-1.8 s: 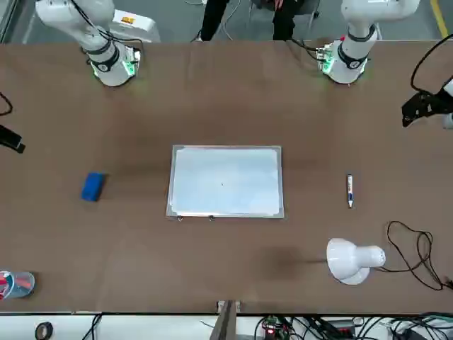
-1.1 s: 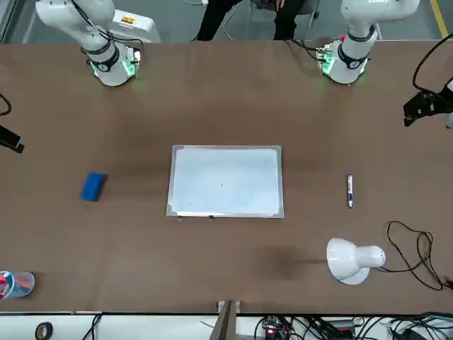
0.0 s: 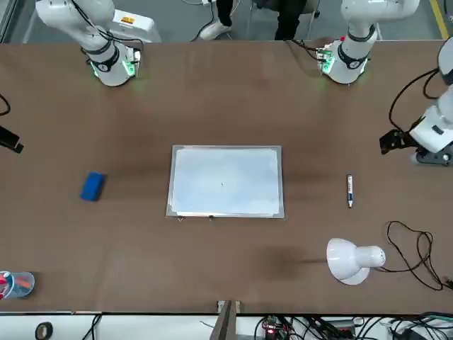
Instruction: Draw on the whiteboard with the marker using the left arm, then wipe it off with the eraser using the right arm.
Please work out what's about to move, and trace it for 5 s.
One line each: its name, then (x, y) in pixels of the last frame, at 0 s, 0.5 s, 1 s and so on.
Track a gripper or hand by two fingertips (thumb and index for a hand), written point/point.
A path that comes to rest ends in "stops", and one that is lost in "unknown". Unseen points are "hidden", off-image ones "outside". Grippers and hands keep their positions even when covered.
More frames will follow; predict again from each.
white and blue marker: (350, 191) (350, 191) (350, 191) (350, 191) (350, 191) (350, 191) (350, 191) (350, 191) (350, 191) (350, 193) (334, 192)
right gripper: (383, 154)/(381, 140) (369, 164)/(366, 152) (357, 171)/(354, 161) (350, 173)/(352, 166) (343, 175)/(351, 172) (343, 177)/(351, 175) (344, 179)/(353, 179) (345, 181)/(353, 180) (346, 182)/(353, 182) (346, 183)/(352, 183) (330, 181)/(336, 181)
human hand on the left: outside (239, 3)/(236, 5) (234, 17)/(231, 25) (232, 22)/(230, 28) (230, 26)/(229, 32) (232, 24)/(230, 30) (234, 21)/(232, 27) (239, 12)/(236, 17) (240, 9)/(238, 14) stops
human hand on the right: outside outside (241, 3)/(237, 7) (240, 9)/(238, 14) (240, 14)/(239, 22) (239, 14)/(238, 21) (239, 12)/(237, 19) (247, 8)/(245, 17) (253, 5)/(251, 11) (255, 2)/(253, 6) outside

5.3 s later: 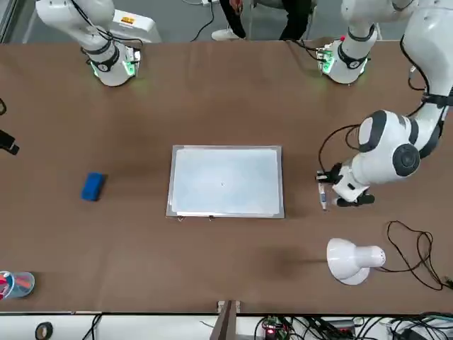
white and blue marker: (322, 191) (280, 182) (243, 175) (230, 173) (217, 171) (211, 172) stops
right gripper: (318, 179)/(323, 179) (274, 174)/(278, 176) (237, 167)/(241, 170) (224, 166)/(226, 169) (211, 165)/(212, 169) (205, 167)/(206, 170) stops

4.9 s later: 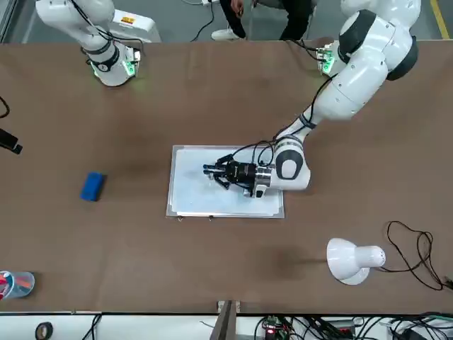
white and blue marker: (210, 173) (212, 174) (216, 174) (220, 171) (224, 171) (226, 174) (229, 182) (233, 186) (253, 188) (288, 190) (321, 194)
left gripper: (22, 147)/(19, 154) (21, 147)/(18, 154) (21, 147)/(18, 154) (21, 147)/(18, 154) (21, 147)/(18, 154) (22, 147)/(19, 154) (23, 148)/(20, 154) (22, 150)/(19, 157) (29, 160)/(25, 166) (46, 169)/(43, 177) (63, 172)/(61, 181)
right gripper: (205, 167)/(206, 172) (206, 169)/(207, 174) (211, 168)/(212, 173) (215, 165)/(216, 170) (219, 164)/(220, 170) (221, 169)/(223, 174) (224, 177)/(225, 182) (226, 181)/(228, 187) (247, 182)/(249, 187) (282, 183)/(287, 185) (314, 184)/(320, 185)

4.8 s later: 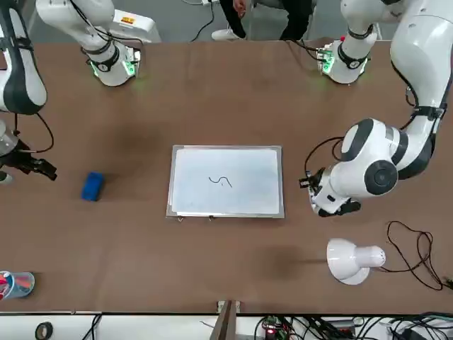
white and blue marker: (311, 192) (334, 196) (352, 199) (348, 197) stops
left gripper: (56, 170)/(54, 179) (73, 174)/(71, 183) (89, 178)/(86, 187) (96, 179)/(93, 188) (98, 178)/(95, 187) (99, 178)/(97, 185) (101, 177)/(98, 185) (103, 176)/(101, 185) stops
right gripper: (304, 183)/(311, 184) (329, 185)/(335, 186) (347, 186)/(354, 187) (343, 185)/(350, 186) (340, 184)/(347, 185) (337, 184)/(344, 185) (335, 185)/(345, 185) (334, 185)/(346, 186) (336, 193)/(345, 188) (351, 200)/(353, 190) (371, 195)/(368, 183)

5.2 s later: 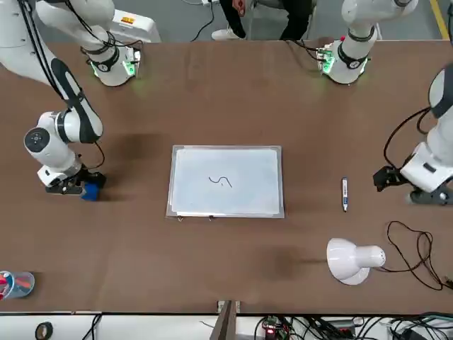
blue eraser: (93, 186) (93, 187) (93, 187) (103, 187) (138, 184) (174, 178) (187, 178) (199, 177) (207, 176) (217, 178) (231, 176)
left gripper: (105, 178)/(103, 187) (104, 178)/(102, 188) (103, 179)/(100, 188) (114, 180)/(111, 189) (149, 176)/(145, 185) (185, 169)/(179, 178) (196, 171)/(188, 178) (207, 173)/(196, 178) (214, 173)/(202, 177) (224, 175)/(212, 179) (238, 174)/(226, 178)
right gripper: (378, 191)/(374, 177) (395, 165)/(392, 150) (408, 137)/(407, 120) (409, 118)/(408, 100) (404, 117)/(403, 98) (403, 119)/(402, 101) (403, 121)/(401, 104) (402, 123)/(401, 106) stops

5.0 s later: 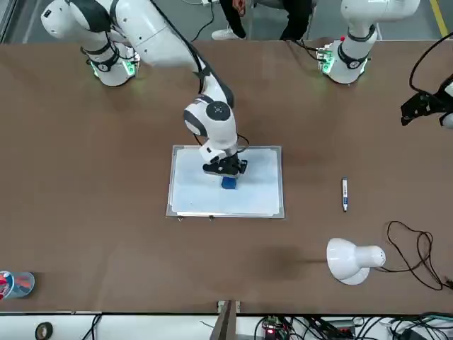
blue eraser: (231, 176) (231, 176) (231, 176) (211, 183) (198, 185) (200, 186) (205, 185) (214, 183) (229, 178) (239, 174) (241, 173)
left gripper: (238, 174)/(226, 178) (238, 174)/(226, 178) (239, 174)/(226, 178) (219, 181)/(205, 184) (206, 183)/(193, 187) (208, 184)/(195, 188) (213, 183)/(199, 187) (222, 181)/(208, 184) (236, 176)/(223, 179) (246, 172)/(233, 176) (248, 171)/(236, 174)

